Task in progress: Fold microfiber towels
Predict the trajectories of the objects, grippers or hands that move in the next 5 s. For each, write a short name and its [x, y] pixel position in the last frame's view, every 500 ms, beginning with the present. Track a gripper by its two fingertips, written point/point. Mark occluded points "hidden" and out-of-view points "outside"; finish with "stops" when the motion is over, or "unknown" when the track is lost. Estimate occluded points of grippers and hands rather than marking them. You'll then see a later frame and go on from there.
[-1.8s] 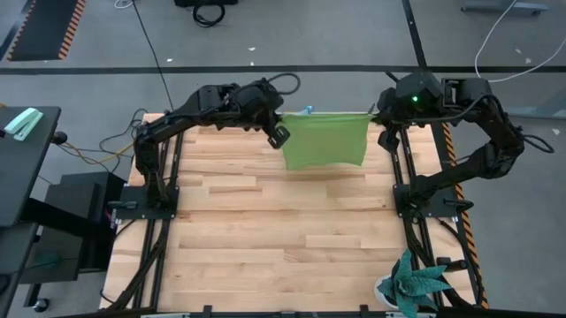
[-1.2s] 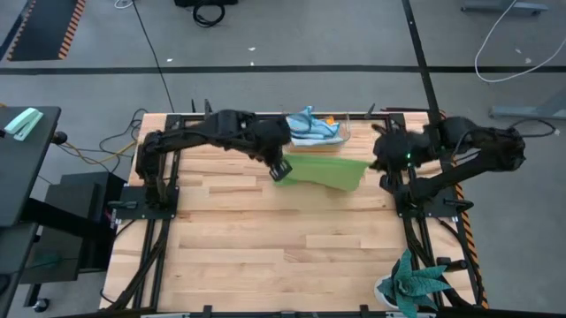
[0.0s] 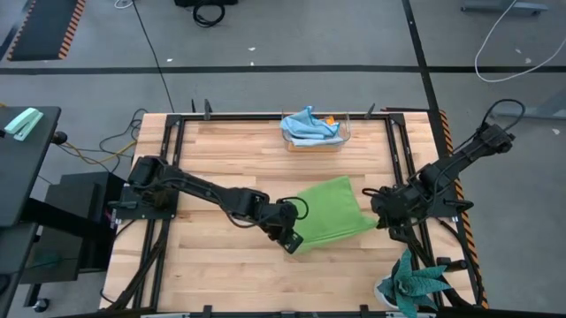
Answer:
green microfiber towel: [328, 214] [323, 213] [321, 211] [320, 210] [320, 208] [321, 205] stops
robot's left gripper: [291, 246]/[291, 246] [292, 224]/[292, 224] [284, 211]/[284, 211] [282, 209]/[282, 209] [279, 203]/[280, 203] [276, 198]/[277, 198] [286, 201]/[288, 202] [297, 217]/[298, 218] [298, 228]/[299, 229] [296, 239]/[296, 239] [296, 238]/[297, 239]
robot's right gripper: [379, 228]/[379, 228] [363, 203]/[363, 203] [351, 186]/[351, 186] [347, 181]/[347, 181] [350, 181]/[350, 181] [351, 177]/[351, 177] [351, 176]/[351, 176] [346, 177]/[346, 177] [345, 174]/[345, 173] [344, 175]/[347, 169] [356, 180]/[359, 174]

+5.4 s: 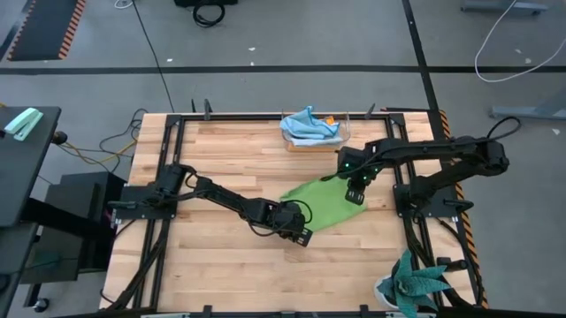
robot's left gripper: [298, 233]/[299, 233] [299, 232]/[299, 232] [299, 232]/[299, 232] [297, 232]/[298, 232] [293, 231]/[294, 232] [291, 230]/[291, 230] [293, 225]/[293, 225] [293, 224]/[293, 224] [295, 221]/[295, 222] [295, 213]/[297, 214] [287, 197]/[290, 198]
robot's right gripper: [349, 190]/[350, 187] [361, 198]/[361, 198] [347, 204]/[347, 204] [358, 202]/[358, 202] [358, 200]/[359, 200] [363, 201]/[363, 200] [362, 208]/[363, 208] [372, 212]/[372, 211] [370, 211]/[370, 210] [363, 208]/[364, 207] [358, 205]/[362, 201]

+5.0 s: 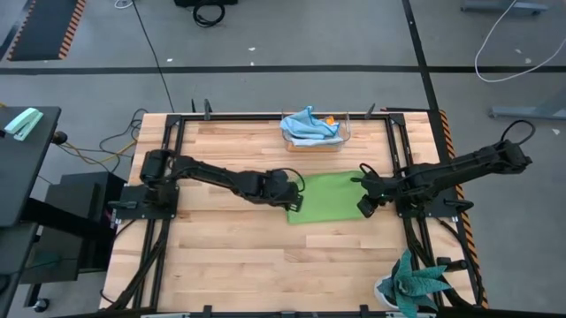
robot's left gripper: [287, 197]/[290, 198] [272, 199]/[274, 199] [280, 208]/[284, 208] [279, 203]/[286, 202] [285, 202]/[293, 201] [292, 204]/[300, 201] [293, 201]/[297, 201] [295, 199]/[296, 199] [301, 197]/[301, 197] [317, 188]/[317, 188] [317, 193]/[317, 193]
robot's right gripper: [358, 205]/[362, 201] [357, 202]/[360, 199] [355, 201]/[358, 198] [353, 201]/[356, 198] [353, 201]/[355, 198] [352, 202]/[355, 199] [352, 203]/[355, 200] [355, 201]/[358, 199] [357, 202]/[357, 201] [347, 206]/[347, 206] [342, 208]/[342, 208]

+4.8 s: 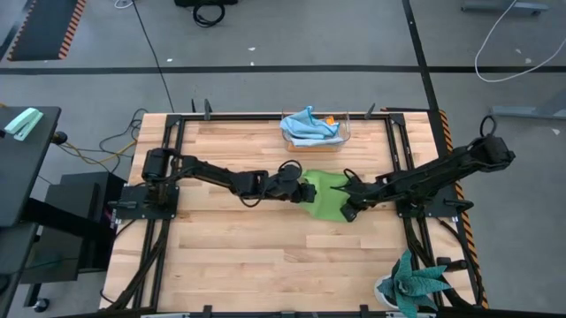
green microfiber towel: [327, 195] [329, 196] [331, 198] [332, 199] [333, 200] [334, 201] [336, 202] [337, 203] [339, 205] [344, 208] [347, 209]
robot's left gripper: [316, 191]/[316, 192] [323, 198]/[324, 198] [331, 201]/[332, 201] [333, 204]/[333, 204] [333, 202]/[333, 202] [337, 200]/[337, 200] [341, 201]/[341, 202] [342, 206]/[344, 206] [343, 207]/[348, 209] [347, 209]/[352, 211] [350, 208]/[354, 211]
robot's right gripper: [343, 207]/[343, 207] [341, 209]/[341, 209] [341, 210]/[341, 210] [340, 208]/[340, 208] [352, 201]/[352, 201] [349, 196]/[349, 196] [350, 196]/[350, 196] [352, 194]/[352, 194] [353, 189]/[353, 189] [356, 176]/[356, 176] [352, 182]/[352, 182]

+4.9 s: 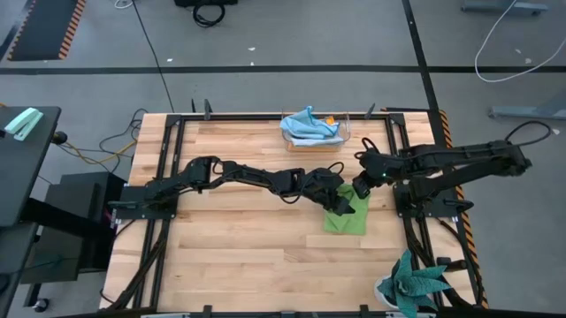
robot's left gripper: [350, 208]/[354, 211] [350, 205]/[355, 208] [349, 210]/[353, 213] [347, 214]/[352, 218] [329, 223]/[334, 227] [329, 221]/[335, 226] [330, 218]/[335, 223] [332, 217]/[338, 222] [328, 219]/[334, 224] [328, 221]/[334, 226] [326, 224]/[331, 227]
robot's right gripper: [354, 180]/[354, 180] [351, 198]/[351, 198] [349, 196]/[349, 196] [360, 202]/[360, 202] [366, 204]/[366, 204] [364, 212]/[364, 212] [363, 214]/[363, 214] [357, 212]/[357, 212] [354, 203]/[354, 203] [351, 196]/[351, 196] [352, 186]/[352, 186]

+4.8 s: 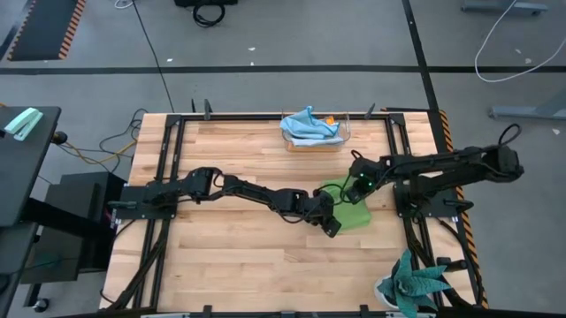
robot's right gripper: [352, 191]/[352, 191] [347, 177]/[347, 177] [346, 196]/[346, 196] [347, 200]/[347, 200] [334, 188]/[334, 188] [336, 178]/[336, 178] [336, 182]/[336, 182] [332, 199]/[332, 199] [326, 205]/[326, 205] [322, 197]/[322, 197] [322, 185]/[322, 185]

